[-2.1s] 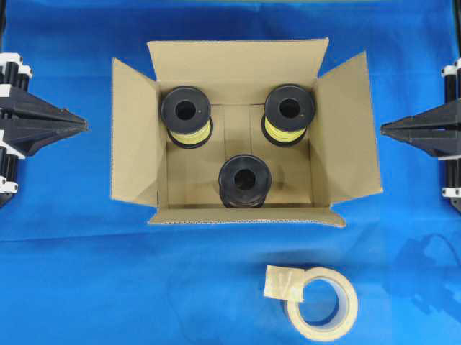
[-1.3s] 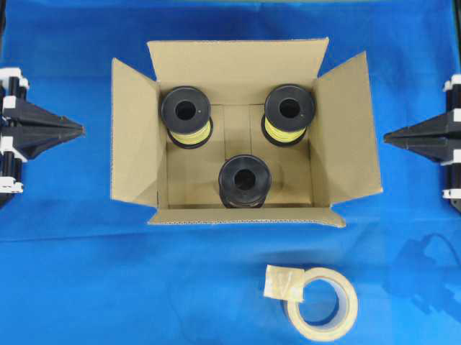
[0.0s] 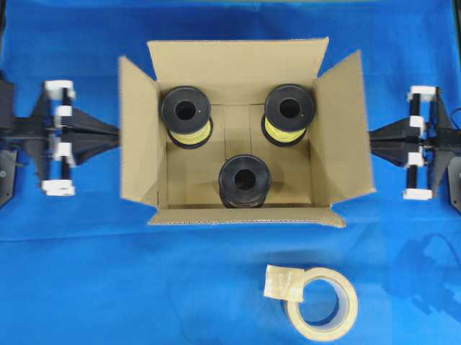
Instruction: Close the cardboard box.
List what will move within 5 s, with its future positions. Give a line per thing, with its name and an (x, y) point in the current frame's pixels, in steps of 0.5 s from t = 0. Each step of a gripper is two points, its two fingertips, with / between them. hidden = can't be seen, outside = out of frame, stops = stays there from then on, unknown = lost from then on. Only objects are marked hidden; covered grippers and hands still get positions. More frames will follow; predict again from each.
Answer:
cardboard box: (244, 134) (242, 133) (242, 133) (242, 133) (242, 129) (241, 122) stops
robot's left gripper: (125, 137)/(125, 140) (188, 135)/(189, 138) (203, 138)/(204, 141) (227, 140)/(227, 143) (265, 90)/(266, 94) (272, 65)/(273, 68) (274, 74)/(274, 77) (273, 81)/(273, 84) stops
robot's right gripper: (354, 145)/(354, 139) (311, 141)/(311, 136) (293, 145)/(293, 139) (282, 150)/(282, 144) (282, 149)/(282, 144) (282, 149)/(282, 144) (279, 148)/(280, 143) (280, 147)/(280, 142) (329, 175)/(328, 168) (330, 273)/(327, 266) (308, 222)/(306, 215)

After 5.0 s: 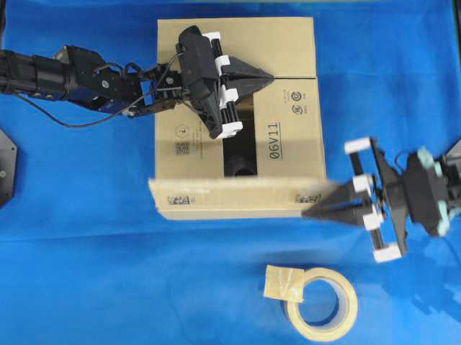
cardboard box: (241, 120) (241, 120) (241, 119) (241, 116) (241, 116) (241, 116) (241, 118) (241, 127) (241, 147) stops
robot's left gripper: (270, 82)/(271, 85) (270, 82)/(271, 85) (269, 83)/(270, 85) (261, 63)/(261, 66) outside outside (235, 5)/(236, 8) (234, 22)/(235, 25) (221, 68)/(222, 70) (206, 102)/(207, 105) (199, 119)/(200, 121)
robot's right gripper: (308, 218)/(306, 211) (299, 169)/(299, 163) (296, 167)/(297, 161) stops

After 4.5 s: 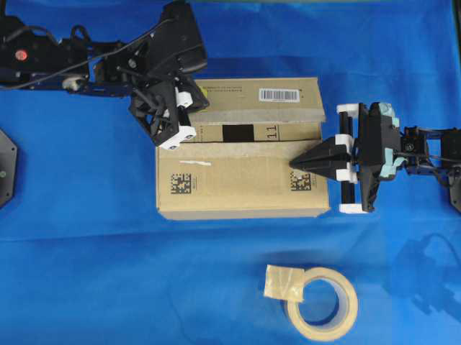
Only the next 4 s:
robot's left gripper: (206, 102)/(207, 105) (199, 119)/(200, 121) (201, 126)/(201, 129) (202, 126)/(203, 128) (191, 124)/(192, 126) (192, 137)/(193, 140) (199, 144)/(199, 147) stops
robot's right gripper: (294, 166)/(294, 161) (294, 166)/(294, 160) (291, 141)/(292, 136) stops

